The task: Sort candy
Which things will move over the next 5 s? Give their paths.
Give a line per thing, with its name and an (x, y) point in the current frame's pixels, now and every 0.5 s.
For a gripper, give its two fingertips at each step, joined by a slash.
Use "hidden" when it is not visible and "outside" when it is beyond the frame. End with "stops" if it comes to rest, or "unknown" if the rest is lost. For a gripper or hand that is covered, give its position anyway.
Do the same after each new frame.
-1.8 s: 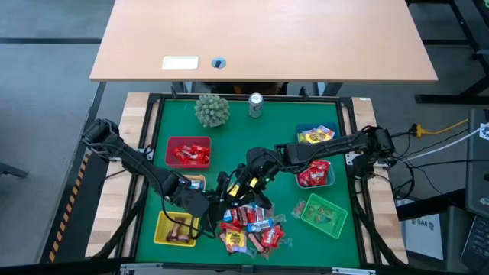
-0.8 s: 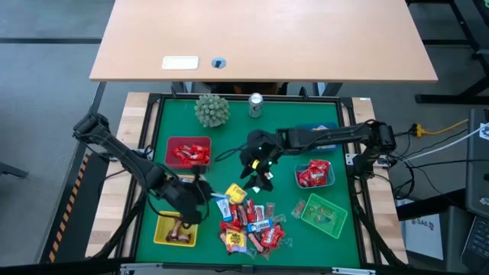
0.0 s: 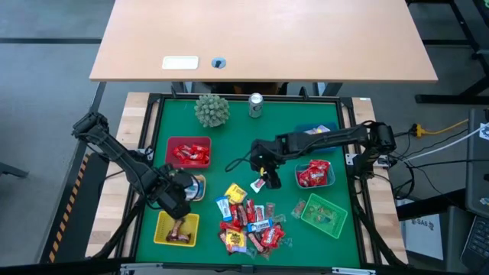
silver candy bar: (258, 184) (259, 183) (259, 183) (259, 182) (257, 180) (250, 177) (243, 173) (237, 170) (236, 169) (235, 172) (233, 176)
robot's left gripper: (184, 190)/(185, 194) (192, 179)/(196, 186) (196, 177)/(200, 184) (207, 177)/(210, 184) (216, 174)/(219, 181) (225, 174)/(227, 181) (231, 169)/(233, 177) (236, 171)/(237, 178) (236, 171)/(236, 178) (234, 172)/(232, 180) (233, 174)/(232, 181)
robot's right gripper: (260, 178)/(257, 167) (266, 181)/(262, 171) (266, 182)/(262, 172) (269, 182)/(266, 175) (266, 182)/(265, 176) (250, 178)/(250, 172) (242, 175)/(241, 169) (240, 175)/(240, 169) (241, 175)/(241, 169) (243, 180)/(244, 175) (242, 182)/(243, 178)

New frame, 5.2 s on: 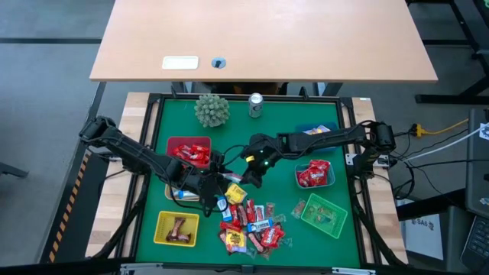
robot's left gripper: (233, 174)/(232, 181) (233, 174)/(232, 182) (233, 176)/(232, 180) (233, 180)/(232, 183) (230, 189)/(229, 193) (196, 234)/(195, 237) (169, 230)/(170, 234) (178, 220)/(183, 228) (194, 209)/(198, 217) stops
robot's right gripper: (240, 183)/(241, 179) (238, 184)/(239, 180) (237, 183)/(238, 179) (239, 185)/(240, 181) (245, 189)/(246, 184) (256, 190)/(257, 182) (256, 188)/(257, 180) (261, 201)/(260, 192) (268, 218)/(264, 207) (264, 227)/(260, 216) (264, 228)/(261, 217)

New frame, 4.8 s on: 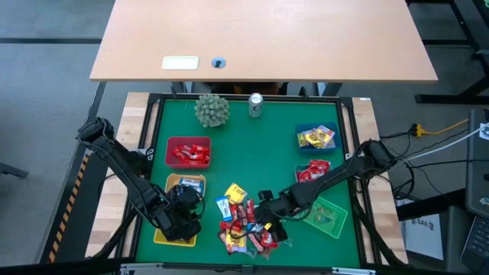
blue and white candy bar: (260, 225) (260, 225) (258, 225) (255, 225) (236, 209) (207, 188) (197, 187) (192, 187) stops
robot's left gripper: (197, 209)/(201, 217) (198, 209)/(202, 217) (199, 207)/(203, 215) (212, 208)/(214, 218) (218, 212)/(218, 223) (212, 224)/(211, 235) (212, 224)/(211, 235) (212, 224)/(212, 234) (213, 222)/(212, 233) (221, 212)/(221, 223) (235, 205)/(232, 215)
robot's right gripper: (263, 228)/(260, 217) (264, 228)/(261, 218) (263, 226)/(262, 221) (262, 227)/(260, 220) (244, 209)/(243, 203) (214, 190)/(214, 184) (196, 189)/(196, 182) (197, 191)/(198, 177) (214, 192)/(213, 177) (243, 191)/(241, 175) (271, 196)/(271, 181)

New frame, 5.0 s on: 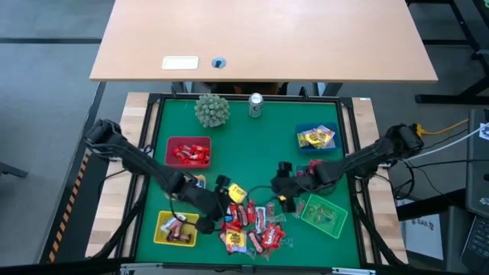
brown candy bar: (242, 215) (242, 215) (243, 215) (244, 215) (244, 215) (244, 215) (247, 214) (251, 212) stops
red candy bar: (235, 215) (235, 215) (236, 215) (237, 215) (237, 215) (237, 215) (239, 214) (245, 208) stops
robot's left gripper: (235, 205)/(232, 215) (228, 201)/(222, 208) (231, 204)/(224, 210) (231, 207)/(223, 212) (228, 209)/(222, 216) (227, 210)/(225, 213) (228, 209)/(228, 210) (236, 203)/(236, 204) (221, 196)/(221, 197) (186, 185)/(187, 185) (190, 184)/(192, 190)
robot's right gripper: (271, 196)/(271, 181) (275, 210)/(272, 195) (274, 210)/(272, 195) (274, 210)/(272, 195) (274, 210)/(272, 195) (274, 210)/(272, 195) (274, 210)/(272, 195) (271, 211)/(268, 196) (271, 212)/(268, 196) (270, 211)/(267, 195) (270, 207)/(266, 192)

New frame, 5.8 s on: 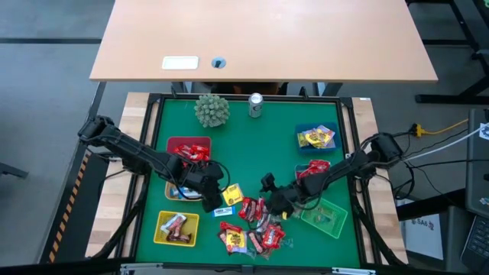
red candy bar: (259, 209) (258, 208) (256, 207) (254, 201) (246, 177) (238, 174) (235, 173) (235, 173) (227, 167) (213, 160) (199, 154)
robot's left gripper: (220, 187)/(222, 192) (222, 185)/(224, 191) (223, 183)/(225, 188) (231, 184)/(233, 190) (234, 176)/(236, 188) (235, 170)/(236, 181) (235, 171)/(236, 181) (235, 174)/(235, 177) (235, 175)/(235, 176) (204, 161)/(204, 161) (191, 152)/(193, 156)
robot's right gripper: (267, 202)/(260, 191) (264, 204)/(260, 198) (262, 203)/(261, 203) (262, 197)/(262, 196) (254, 176)/(254, 175) (245, 174)/(245, 173) (241, 173)/(241, 172) (241, 173)/(241, 172) (241, 176)/(241, 174) (242, 180)/(242, 170) (244, 181)/(243, 172)

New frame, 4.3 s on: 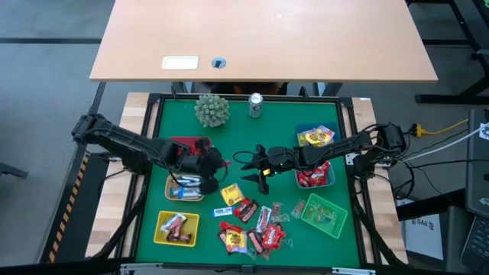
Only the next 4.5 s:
red candy bar: (221, 163) (200, 155) (198, 154) hidden hidden hidden hidden (196, 152) stops
brown candy bar: (249, 212) (249, 212) (249, 212) (249, 212) (249, 211) (249, 209) (249, 207) (240, 178) stops
robot's left gripper: (224, 167)/(224, 167) (191, 156)/(191, 158) (195, 150)/(198, 157) (206, 152)/(211, 158) (209, 152)/(213, 159) (209, 152)/(213, 159) (211, 153)/(216, 160) (224, 167)/(226, 175) (233, 173)/(234, 182) (231, 173)/(232, 182)
robot's right gripper: (241, 179)/(241, 171) (243, 180)/(243, 170) (251, 192)/(249, 182) (260, 205)/(255, 196) (258, 206)/(253, 197) (256, 208)/(252, 201) (256, 205)/(255, 204) (248, 177)/(248, 177) (243, 173)/(243, 172) (243, 175)/(243, 174)

